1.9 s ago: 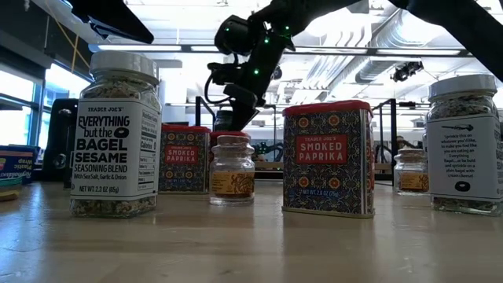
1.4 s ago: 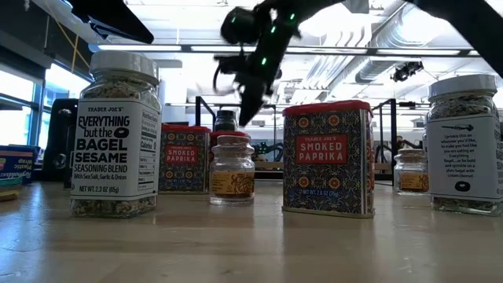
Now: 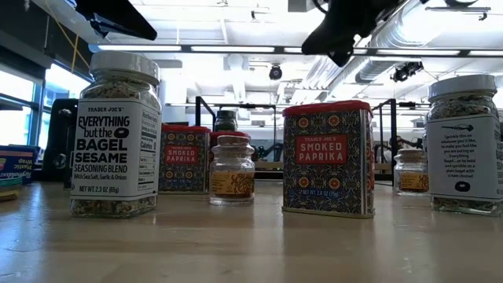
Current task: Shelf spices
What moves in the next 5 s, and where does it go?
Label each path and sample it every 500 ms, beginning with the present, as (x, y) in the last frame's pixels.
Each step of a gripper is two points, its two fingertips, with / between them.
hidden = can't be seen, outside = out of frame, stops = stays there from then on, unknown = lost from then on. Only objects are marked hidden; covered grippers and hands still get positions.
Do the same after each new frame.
white-lidded bagel seasoning jar: (466, 145) (466, 145) (465, 145) (467, 145) (427, 107) (364, 95) (307, 116) (259, 135) (251, 140) stops
robot's right gripper: (303, 50)/(303, 51) outside/(355, 15) outside/(416, 68) outside/(427, 112) (464, 96)/(420, 107) (313, 17)/(310, 30) (267, 93)/(268, 97) (258, 121)/(259, 123) (247, 122)/(250, 122) (248, 108)/(251, 108) (264, 112)/(263, 114)

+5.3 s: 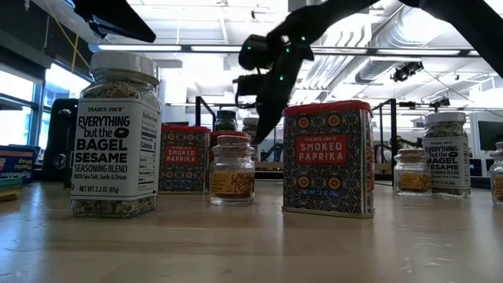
robot's right gripper: (256, 142)/(256, 142) (250, 154)/(250, 154) (248, 149)/(248, 149) (247, 145)/(247, 145) (247, 144)/(247, 144) (251, 134)/(251, 134) (263, 140)/(263, 140) (257, 136)/(257, 136) (264, 135)/(264, 135) (249, 149)/(249, 149) (246, 146)/(246, 146)

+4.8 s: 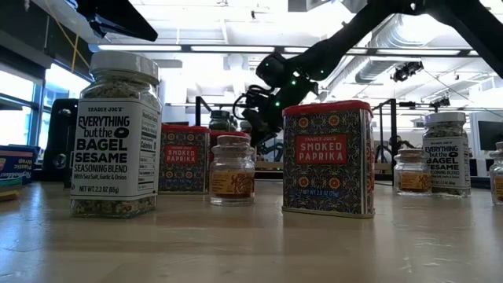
robot's right gripper: (247, 147)/(247, 147) (246, 143)/(246, 143) (241, 129)/(241, 129) (267, 56)/(267, 56) (309, 20)/(308, 20) (310, 20)/(301, 30) (307, 19)/(296, 31) (308, 60)/(285, 68) (333, 109)/(293, 107) (333, 125)/(293, 122) (310, 117)/(291, 117)

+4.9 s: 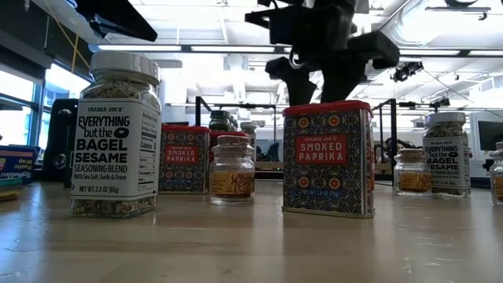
white-lidded bagel seasoning jar: hidden (266, 99) (261, 134) (258, 137) (256, 139) (254, 140) (253, 140) stops
robot's right gripper: (318, 125)/(296, 125) (273, 82)/(270, 84) (261, 119)/(264, 120) (253, 119)/(257, 119) (259, 90)/(262, 92) (272, 125)/(277, 125) (255, 146)/(257, 146) (255, 146)/(256, 146) (249, 144)/(250, 144) (244, 145)/(244, 145) (245, 141)/(245, 141)

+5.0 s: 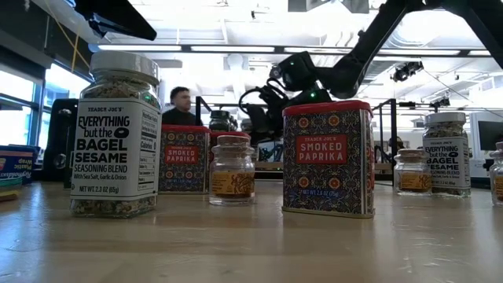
white-lidded bagel seasoning jar: (446, 154) (446, 154) (446, 154) (446, 154) (446, 154) (446, 154) (446, 154) (446, 154) (446, 154) (445, 154) (434, 148)
robot's right gripper: (245, 142)/(246, 142) (253, 140)/(253, 140) (259, 143)/(260, 143) (256, 140)/(257, 140) (263, 124)/(264, 124) (336, 19)/(336, 20) (421, 37)/(416, 47) (424, 60)/(423, 70) (439, 81)/(439, 90) (431, 125)/(440, 127) (419, 128)/(428, 131)

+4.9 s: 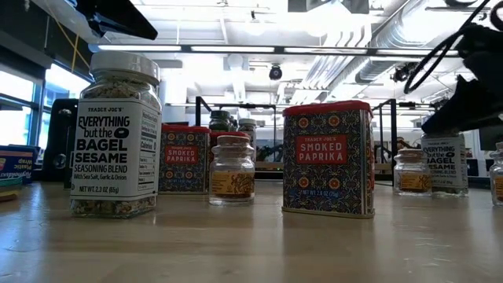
white-lidded bagel seasoning jar: (444, 154) (365, 105) (300, 123) (247, 138) stops
robot's right gripper: (423, 131)/(432, 133) (346, 81)/(352, 83) (267, 90)/(269, 97) (236, 118)/(240, 122) (237, 119)/(242, 120) (250, 93)/(252, 100) (245, 140)/(246, 140) (250, 139)/(251, 139) (238, 137)/(240, 138) (235, 130)/(236, 130) (240, 130)/(242, 131)

